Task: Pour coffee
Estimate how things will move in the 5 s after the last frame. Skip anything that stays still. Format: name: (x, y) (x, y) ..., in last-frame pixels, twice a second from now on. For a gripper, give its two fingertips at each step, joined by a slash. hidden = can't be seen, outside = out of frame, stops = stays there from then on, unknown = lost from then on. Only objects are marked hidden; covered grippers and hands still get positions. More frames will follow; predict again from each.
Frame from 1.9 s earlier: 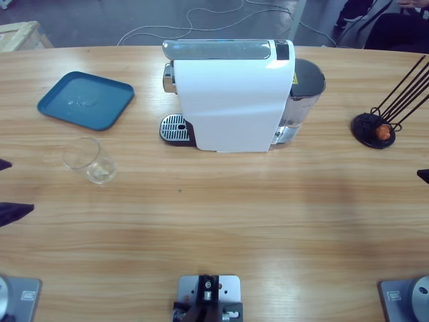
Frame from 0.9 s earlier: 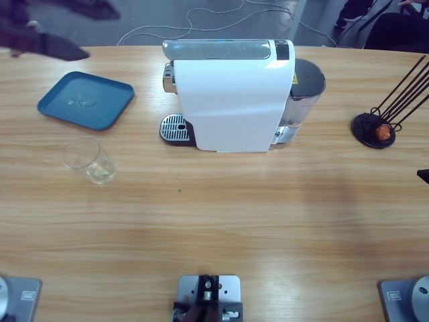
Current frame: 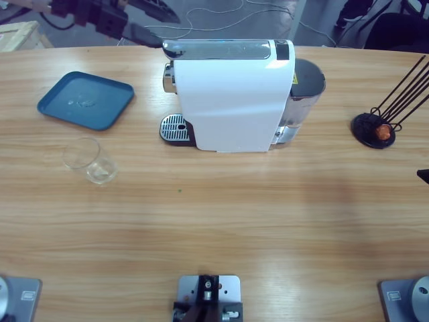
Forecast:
silver coffee machine lid: (217, 50) (238, 39) (259, 28) (267, 24) stops
orange coffee capsule: (383, 132) (383, 132) (383, 132) (383, 132) (383, 132) hidden hidden (409, 107) hidden (259, 11) (210, 15)
left gripper: (166, 44)/(180, 21) outside outside outside (37, 150)/(6, 115) (37, 151)/(7, 116) (41, 153)/(11, 118) (50, 157)/(21, 122) (56, 158)/(28, 124) (51, 145)/(24, 108) (46, 138)/(20, 99)
right gripper: (417, 172)/(428, 152) outside outside outside (378, 128)/(392, 123) (372, 135)/(382, 127) (372, 135)/(378, 129) (397, 116)/(403, 108) outside (255, 32)/(263, 15) (212, 34)/(212, 13)

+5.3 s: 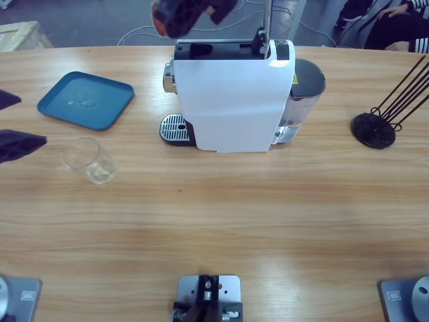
silver coffee machine lid: (267, 24) (267, 24) (267, 24) (267, 24) (267, 24) (267, 24) (265, 24) (245, 31) (224, 38) (215, 47) (216, 50)
orange coffee capsule: (162, 19) (187, 17) hidden hidden hidden hidden hidden hidden hidden hidden hidden
left gripper: (47, 140)/(21, 100) (58, 143)/(31, 105) (61, 144)/(34, 106) (64, 145)/(37, 107) (63, 145)/(36, 107) (60, 144)/(34, 106) (57, 151)/(30, 112) (48, 157)/(22, 118) (39, 163)/(15, 123) (35, 163)/(10, 124) (51, 159)/(17, 136)
right gripper: (169, 35)/(161, 12) (195, 32)/(188, 11) (194, 47)/(189, 27) (194, 61)/(191, 43) outside outside outside outside (174, 28)/(178, 16) (175, 41)/(177, 27) (215, 71)/(231, 45)

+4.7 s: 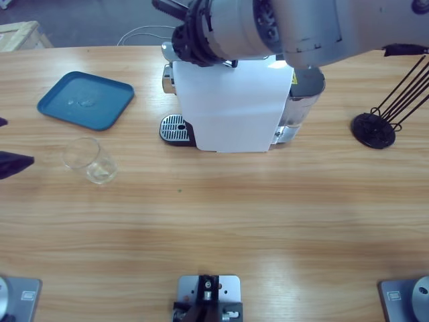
clear glass cup: (90, 160) (90, 160) (90, 160) (89, 161) (89, 153) (115, 119) (157, 112) (165, 112) stops
left gripper: (35, 160)/(8, 122) (62, 158)/(23, 146) (90, 159)/(50, 148) (111, 159)/(73, 150) (111, 154)/(81, 140) (136, 132)/(120, 97) (175, 124)/(165, 91) (184, 124)/(173, 86) (153, 110)/(138, 72) (124, 125)/(101, 88) (112, 139)/(84, 102)
right gripper: (176, 48)/(178, 35) (242, 86)/(267, 52) (315, 121)/(357, 92) (374, 149)/(428, 125) (372, 152)/(426, 126) outside outside outside outside outside outside

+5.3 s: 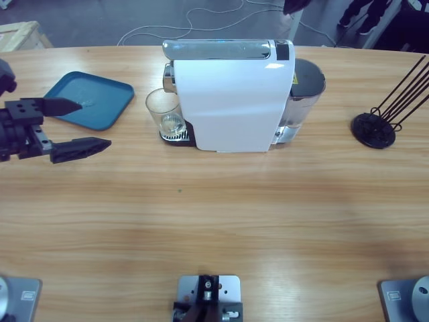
left gripper: (111, 142)/(82, 107) (111, 145)/(83, 109) (113, 146)/(85, 111) (115, 147)/(86, 112) (115, 147)/(87, 113) (115, 147)/(87, 113) (114, 146)/(86, 111) (112, 144)/(83, 109) (109, 140)/(78, 106) (108, 138)/(77, 104) (109, 131)/(78, 96)
right gripper: (284, 14)/(287, 13) (283, 31)/(286, 30) (282, 36)/(286, 35) (281, 40)/(284, 38) (279, 32)/(294, 31) (275, 7)/(320, 9) (270, 21)/(328, 22) (273, 21)/(331, 21) (276, 21)/(333, 21) (289, 35)/(346, 31) (338, 83)/(391, 73)

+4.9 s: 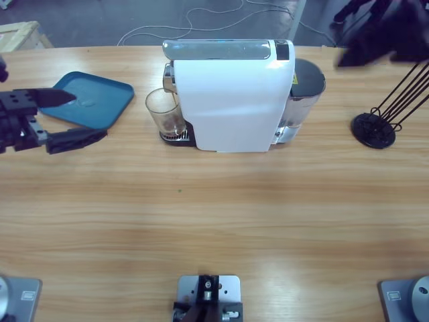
left gripper: (108, 132)/(76, 97) (115, 124)/(85, 90) (127, 117)/(98, 82) (128, 118)/(99, 83) (129, 119)/(101, 84) (130, 121)/(103, 85) (145, 116)/(127, 81) (161, 113)/(149, 80) (172, 115)/(161, 84) (177, 116)/(166, 85) (178, 116)/(168, 87)
right gripper: (337, 66)/(390, 59) (344, 150)/(393, 129) (347, 166)/(391, 146) (347, 167)/(392, 147) (349, 167)/(392, 146) (349, 168)/(392, 147) (349, 170)/(392, 150) (344, 171)/(386, 150) (336, 170)/(378, 150) stops

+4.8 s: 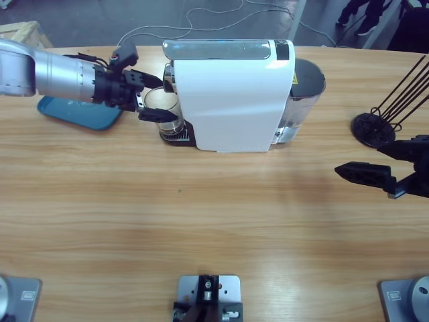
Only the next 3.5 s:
clear glass cup: (164, 111) (155, 107) (109, 96) (68, 79) (74, 82) stops
left gripper: (178, 117)/(167, 86) (170, 113)/(158, 87) (125, 98)/(106, 78) (81, 71)/(56, 64) (87, 75)/(64, 68) (80, 62)/(55, 56) (36, 83)/(10, 67) (15, 147)/(0, 118)
right gripper: (334, 169)/(377, 149) (334, 169)/(376, 149) (334, 169)/(376, 149) (333, 168)/(375, 148) (332, 169)/(374, 149) (334, 167)/(376, 148) (390, 157)/(419, 137) (411, 162)/(428, 141)

